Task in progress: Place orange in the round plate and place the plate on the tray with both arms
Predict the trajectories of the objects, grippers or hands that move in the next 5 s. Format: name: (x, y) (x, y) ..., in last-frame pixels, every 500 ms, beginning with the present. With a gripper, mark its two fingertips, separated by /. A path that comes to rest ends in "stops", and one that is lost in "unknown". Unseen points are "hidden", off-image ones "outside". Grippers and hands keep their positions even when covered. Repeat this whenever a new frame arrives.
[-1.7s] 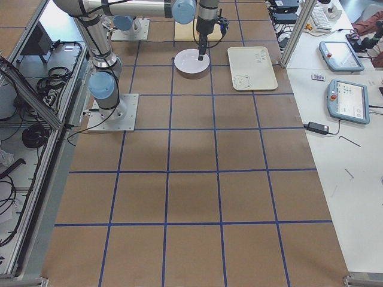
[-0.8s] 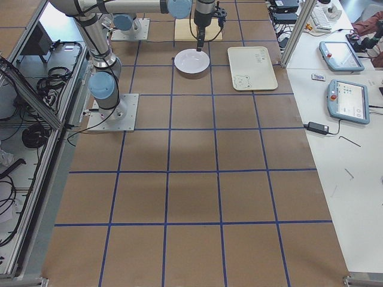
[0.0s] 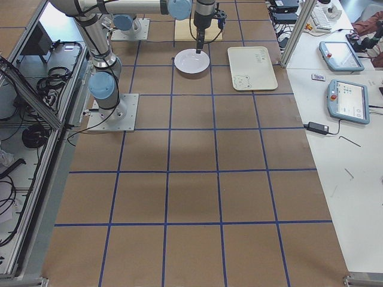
left gripper: outside outside outside outside outside (202, 26)/(202, 20) (202, 26)/(202, 20) (202, 26)/(202, 20) (199, 32)/(199, 26) (194, 44)/(195, 37) (190, 54)/(191, 47)

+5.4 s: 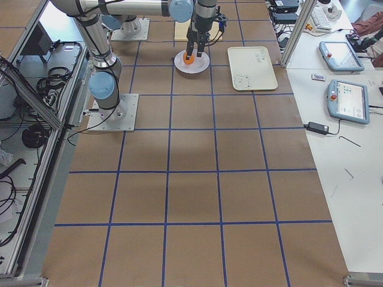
white round plate: (191, 62) (191, 62) (191, 62) (191, 62) (191, 62) (191, 62) (191, 62) (192, 60) (192, 58) (207, 55) (228, 53)
right gripper: (199, 57)/(199, 52) (204, 62)/(204, 58) (209, 68)/(209, 63) (211, 77)/(211, 72) (210, 78)/(209, 74) (207, 76)/(206, 72) (204, 73)/(203, 70) (203, 71)/(203, 69) (204, 70)/(204, 68) (218, 68)/(218, 66) (237, 66)/(236, 63)

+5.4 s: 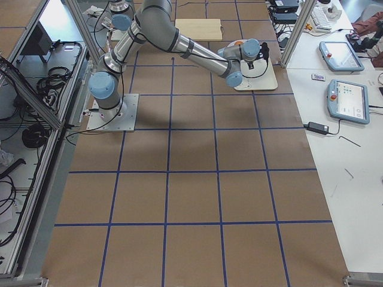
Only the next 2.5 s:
orange: (239, 46) (244, 51) (245, 54) hidden hidden (245, 56)
white round plate: (243, 51) (249, 56) (251, 59) stops
right gripper: (251, 64)/(250, 62) (256, 69)/(255, 67) (257, 73)/(256, 69) (256, 74)/(255, 69) (252, 73)/(250, 67) (229, 57)/(228, 52)

